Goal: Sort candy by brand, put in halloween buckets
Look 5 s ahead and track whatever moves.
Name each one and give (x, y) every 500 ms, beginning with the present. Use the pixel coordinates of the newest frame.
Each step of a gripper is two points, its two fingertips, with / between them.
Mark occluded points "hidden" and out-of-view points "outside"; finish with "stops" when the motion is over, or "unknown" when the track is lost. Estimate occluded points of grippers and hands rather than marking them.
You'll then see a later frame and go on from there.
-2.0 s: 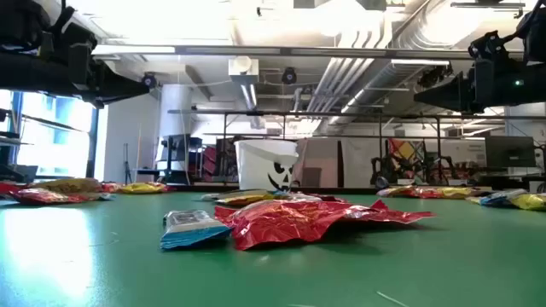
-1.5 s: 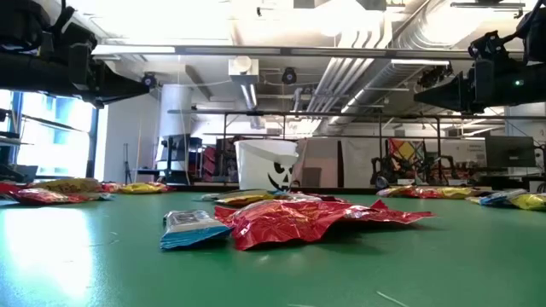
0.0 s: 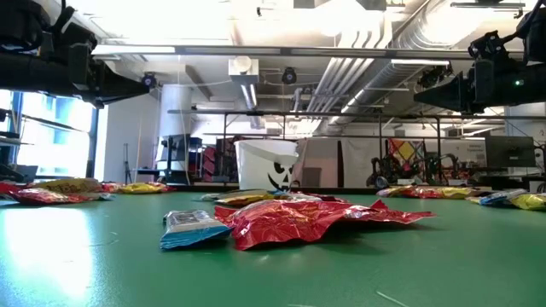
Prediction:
yellow candy packet: (142, 188) (142, 188) (142, 188) (142, 188) (142, 188) (142, 188) (142, 188) (142, 188) (144, 186) (151, 178) (158, 170)
robot's left gripper: (150, 90)/(150, 90) (150, 90)/(150, 90) (150, 77)/(150, 77) (148, 50)/(148, 50) (163, 81)/(163, 81) (178, 86)/(178, 86) (179, 115)/(179, 115) (157, 155)/(157, 155) (150, 176)/(156, 181) (140, 188)/(145, 193) (149, 179)/(149, 179)

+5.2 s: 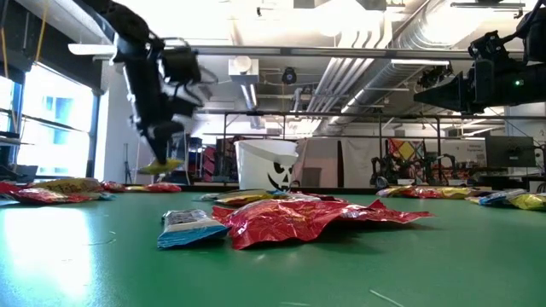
yellow candy packet: (160, 167) (218, 138) (266, 130) hidden hidden hidden hidden (262, 112) (238, 122) (213, 133) (214, 139)
robot's left gripper: (167, 161)/(167, 161) (223, 116)/(223, 116) (267, 127)/(267, 127) (264, 146)/(264, 146) (265, 156)/(265, 156) (266, 156)/(266, 156) (266, 120)/(266, 120) (280, 100)/(280, 100) (238, 118)/(238, 118) (173, 148)/(173, 148) (223, 107)/(223, 107)

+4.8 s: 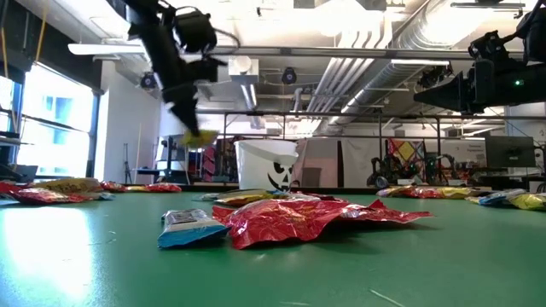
yellow candy packet: (199, 139) (236, 138) hidden hidden hidden hidden hidden hidden hidden hidden hidden
robot's left gripper: (201, 132)/(201, 132) (251, 110)/(251, 110) (264, 143)/(264, 143) (267, 153)/(267, 153) (266, 158)/(266, 158) (269, 157)/(268, 157) (270, 142)/(270, 142) (288, 118)/(288, 118) (276, 98)/(276, 98) (261, 97)/(261, 97) (256, 98)/(256, 98)
robot's right gripper: (414, 99)/(414, 99) (414, 99)/(414, 99) (414, 99)/(414, 99) (414, 99)/(414, 99) (414, 99)/(414, 99) (414, 99)/(414, 99) (414, 99)/(414, 99) (414, 99)/(414, 99) (414, 99)/(414, 99) (415, 100)/(415, 100) (414, 83)/(414, 83)

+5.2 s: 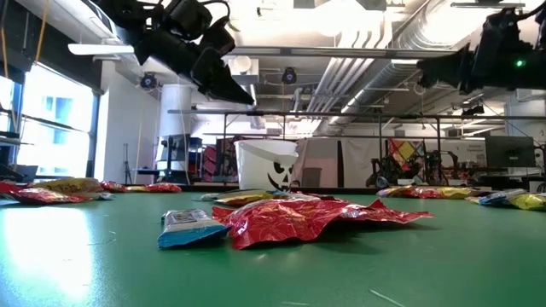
red candy packet: (46, 196) (46, 196) (46, 196) (46, 196) (46, 196) (46, 196) (46, 196) (46, 196) (48, 194) (33, 120) (20, 60)
robot's left gripper: (254, 101)/(254, 101) (249, 109)/(249, 109) (240, 118)/(240, 118) (231, 126)/(231, 126) (196, 143)/(196, 143) (97, 164)/(89, 163) (69, 171)/(43, 174) (44, 194)/(15, 202) (36, 198)/(35, 199) (58, 134)/(58, 134) outside
robot's right gripper: (417, 65)/(417, 65) (416, 62)/(416, 62) (395, 89)/(395, 89) (379, 106)/(381, 110) (368, 119)/(369, 121) (366, 118)/(366, 120) (366, 116)/(367, 119) stops

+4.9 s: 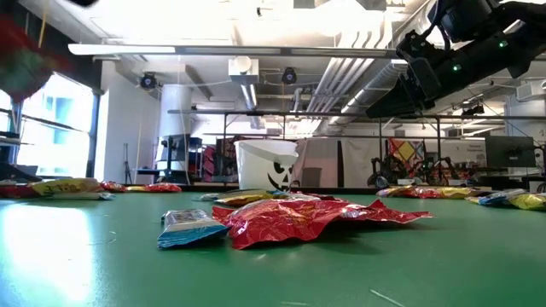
robot's left gripper: outside outside outside outside outside outside outside (30, 4)/(30, 4) (185, 72)/(185, 72) (241, 82)/(241, 82) (245, 109)/(245, 109)
robot's right gripper: (366, 114)/(367, 116) (365, 114)/(367, 116) (366, 114)/(367, 116) (366, 114)/(367, 116) (366, 114)/(368, 116) (366, 115)/(368, 116) (366, 114)/(368, 116) (369, 120)/(370, 121) (375, 128)/(375, 130) (418, 137)/(422, 139) (476, 174)/(469, 173)

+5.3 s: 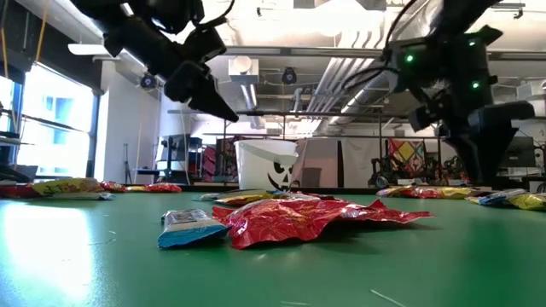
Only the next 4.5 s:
blue and white candy bar: (502, 198) (501, 197) (500, 197) (488, 198) (472, 199) (462, 200) (449, 197) (423, 180) (422, 197) (424, 206)
yellow candy packet: (490, 199) (487, 198) (484, 198) (477, 198) (476, 199) (474, 200) (472, 200) (464, 200) (456, 200) (456, 200)
robot's right gripper: (488, 185)/(474, 183) (522, 202)/(494, 200) (509, 208)/(483, 206) (473, 202)/(464, 201) (428, 184)/(427, 184) (431, 196)/(425, 195) (444, 210)/(441, 210) (406, 167)/(406, 167) (427, 98)/(427, 98) (420, 136)/(413, 138)

